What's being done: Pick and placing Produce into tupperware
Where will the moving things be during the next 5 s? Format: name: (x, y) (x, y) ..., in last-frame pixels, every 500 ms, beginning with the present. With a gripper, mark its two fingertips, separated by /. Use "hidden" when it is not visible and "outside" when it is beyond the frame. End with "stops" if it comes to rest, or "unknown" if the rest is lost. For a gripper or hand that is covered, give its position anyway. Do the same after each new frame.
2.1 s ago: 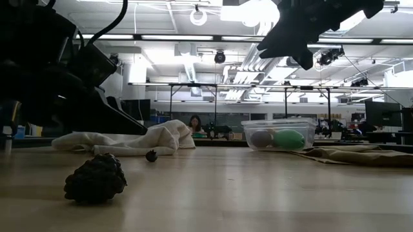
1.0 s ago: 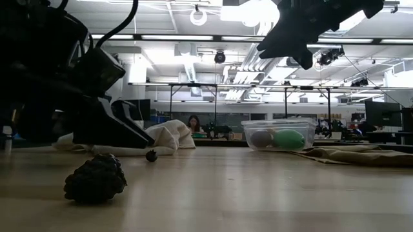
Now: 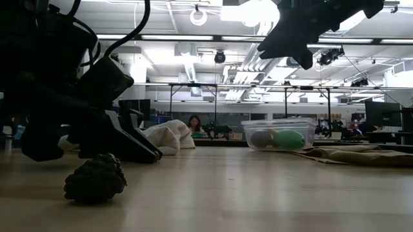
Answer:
robot's left gripper: (172, 159)/(169, 163) (172, 159)/(169, 162) (171, 160)/(170, 161) (175, 151)/(174, 151) (183, 107)/(182, 106) (185, 54)/(185, 52) (199, 1)/outside (199, 13)/(200, 12) (215, 24)/(215, 23) (228, 35)/(228, 34) (239, 51)/(239, 49)
robot's right gripper: (258, 51)/(260, 57) (258, 51)/(260, 57) (258, 52)/(260, 58) (258, 52)/(260, 58) (258, 51)/(260, 57) (249, 30)/(250, 37) (242, 5)/(243, 15) (238, 14)/(237, 22) (233, 27)/(233, 35) (238, 35)/(238, 43) (250, 30)/(250, 38)

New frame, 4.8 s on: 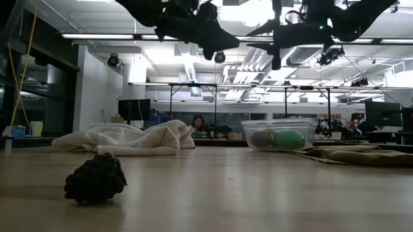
robot's left gripper: (234, 44)/(234, 42) (246, 66)/(247, 64) (252, 86)/(253, 85) (257, 97)/(258, 96) (252, 107)/(254, 107) (254, 106)/(256, 104) (252, 87)/(253, 85) (214, 48)/(214, 46) (167, 11)/(166, 7) outside (100, 21)/(97, 17)
robot's right gripper: (245, 37)/(245, 45) (256, 13)/(256, 21) (266, 19)/(267, 27) (280, 35)/(281, 43) (280, 34)/(282, 42) (280, 34)/(282, 42) (280, 34)/(282, 42) (285, 18)/(284, 27) (286, 22)/(286, 32) (278, 9)/(278, 20) (278, 7)/(279, 18)

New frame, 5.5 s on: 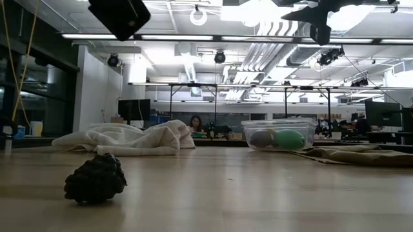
robot's left gripper: (151, 29)/(142, 16) (180, 21)/(162, 2) (184, 50)/(149, 48) (161, 108)/(114, 117) (173, 120)/(127, 134) (175, 125)/(126, 141) (173, 145)/(122, 162) (172, 152)/(120, 170) (185, 151)/(140, 165) (187, 135)/(136, 147) (195, 152)/(141, 163)
robot's right gripper: (279, 7)/(280, 18) (282, 5)/(282, 16) (285, 10)/(285, 22) (289, 4)/(288, 16) (289, 3)/(288, 16) (289, 3)/(288, 15) (289, 3)/(288, 16) (289, 4)/(288, 16) (289, 4)/(288, 16) (289, 4)/(288, 16) (290, 7)/(290, 19)

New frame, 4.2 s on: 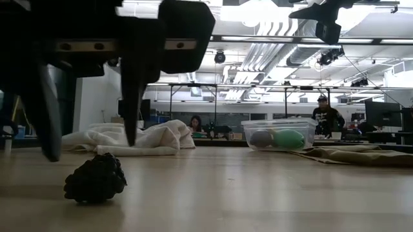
bumpy blackberry: (96, 180) (96, 180) (96, 180) (94, 180) (94, 180) (94, 180) (94, 180) (94, 180) (92, 180) (88, 181) (84, 182)
robot's left gripper: (178, 151)/(128, 165) (210, 123)/(160, 135) (196, 149)/(142, 159) (175, 166)/(120, 174) (175, 166)/(121, 174) (175, 166)/(124, 173) (179, 166)/(132, 171) (182, 164)/(136, 169) (176, 165)/(125, 168) (172, 189)/(124, 197) (171, 189)/(122, 197)

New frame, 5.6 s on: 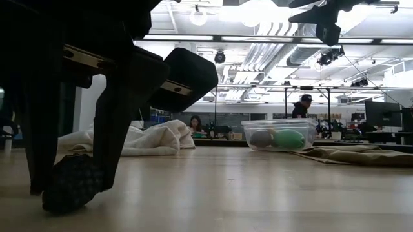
bumpy blackberry: (73, 184) (76, 184) (138, 122) (242, 70) (249, 18) (220, 30) (196, 30) (208, 15) (211, 16) (214, 17) (216, 17)
robot's left gripper: (153, 192)/(127, 195) (156, 191)/(131, 194) (204, 145)/(184, 145) (267, 81)/(266, 77) (250, 26)/(252, 23) (217, 31)/(218, 30) (193, 31)/(193, 29) (205, 16)/(205, 13) (206, 17)/(207, 15) (209, 16)/(210, 13) (212, 20)/(213, 18)
robot's right gripper: (289, 9)/(289, 20) (289, 8)/(289, 20) (289, 7)/(288, 19) (286, 11)/(286, 23) (279, 37)/(282, 45) (250, 51)/(253, 60) (233, 38)/(233, 47) (223, 18)/(221, 26) (223, 10)/(219, 24) (222, 11)/(218, 26) (220, 7)/(216, 23)

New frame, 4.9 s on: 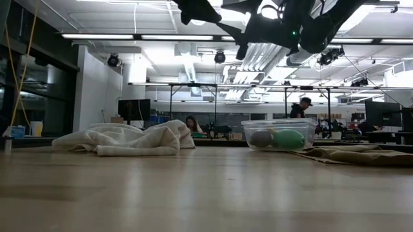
bumpy blackberry: (216, 17) (216, 17) (216, 17) (216, 17) (216, 17) (216, 16) (216, 16) (216, 15) (217, 14) (220, 25) (232, 40)
robot's left gripper: (212, 20)/(214, 17) (212, 20)/(214, 18) (213, 19)/(214, 16) (213, 19)/(214, 16) (213, 18)/(214, 16) (213, 20)/(214, 17) (212, 20)/(214, 17) (212, 21)/(215, 16) (197, 37)/(201, 31) (168, 54)/(172, 48) (154, 35)/(156, 30)
robot's right gripper: (221, 8)/(216, 23) (220, 9)/(216, 22) (219, 11)/(216, 21) (219, 12)/(216, 22) (219, 13)/(216, 22) (219, 13)/(216, 23) (218, 15)/(217, 21) (218, 15)/(217, 20) (219, 13)/(217, 18) (222, 23)/(220, 28) (232, 37)/(233, 43)

